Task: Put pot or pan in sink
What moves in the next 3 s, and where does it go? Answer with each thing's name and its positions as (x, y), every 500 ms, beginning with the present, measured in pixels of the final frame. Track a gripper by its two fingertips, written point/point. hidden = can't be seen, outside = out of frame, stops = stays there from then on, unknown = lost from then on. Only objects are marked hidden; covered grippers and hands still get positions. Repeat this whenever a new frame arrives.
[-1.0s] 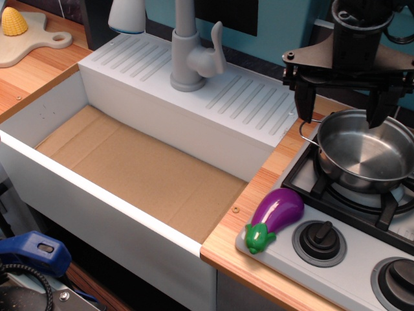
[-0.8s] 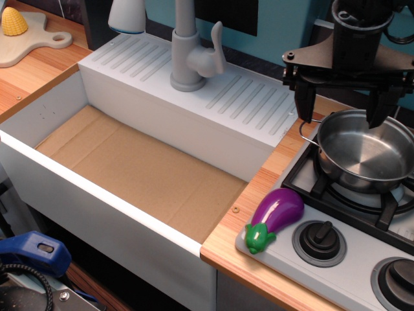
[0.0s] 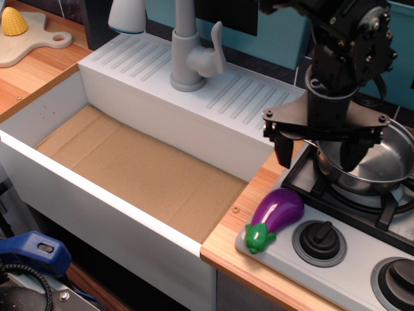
steel pot: (366, 154) (366, 156) (367, 162) (326, 146) (270, 130) (216, 152) (188, 157)
black robot gripper: (285, 168)/(347, 171) (298, 171)/(341, 173) (312, 170)/(323, 168) (273, 143)/(285, 141) (218, 124)/(229, 124) (166, 147)/(176, 150) (140, 149)/(151, 154)

